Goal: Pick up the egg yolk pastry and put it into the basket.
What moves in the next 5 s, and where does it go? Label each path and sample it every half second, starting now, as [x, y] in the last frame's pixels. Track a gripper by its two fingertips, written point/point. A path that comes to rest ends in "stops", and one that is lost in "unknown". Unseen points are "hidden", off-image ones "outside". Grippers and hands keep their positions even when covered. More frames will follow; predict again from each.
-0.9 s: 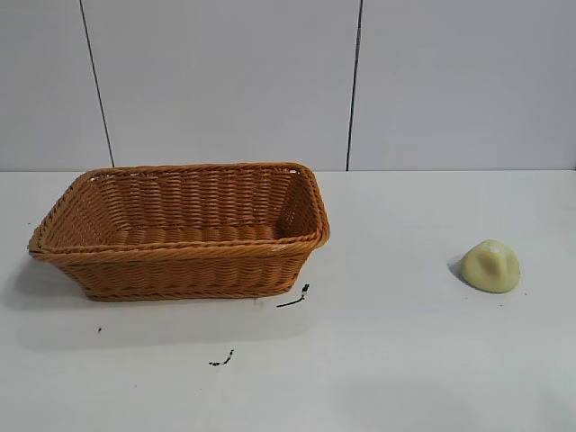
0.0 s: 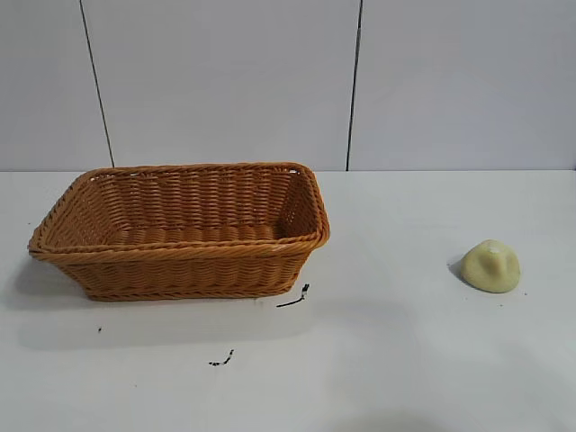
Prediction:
pale yellow egg yolk pastry: [491, 266] [491, 266] [491, 266] [491, 266] [490, 266] [493, 264] [509, 188] [499, 89] [319, 88] [211, 171] [205, 217]
robot's right gripper: outside outside [520, 193]/outside [470, 241]/[524, 242] [459, 272]/[510, 273] [476, 274]/[491, 275] [491, 205]/[499, 205] [485, 96]/[493, 97] [306, 93]/[313, 93] [188, 178]/[196, 177] [187, 214]/[209, 211]

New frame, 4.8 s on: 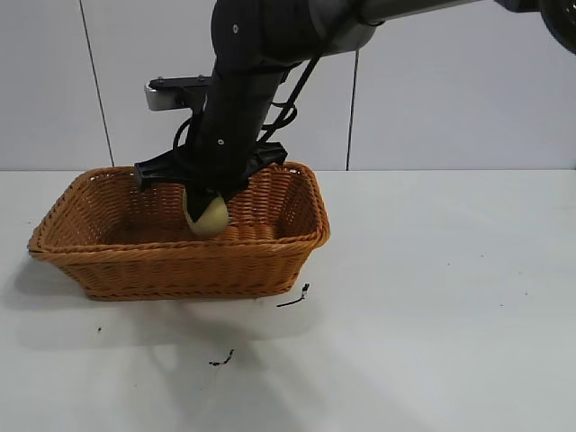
pale yellow egg yolk pastry: [206, 211] [203, 226] [202, 234] stops
robot's right gripper: [195, 217]/[202, 215] [166, 180]/[217, 175] [253, 125]/[299, 123] [410, 119]/[456, 120] [464, 112]/[512, 114] [521, 54]/outside outside outside stops

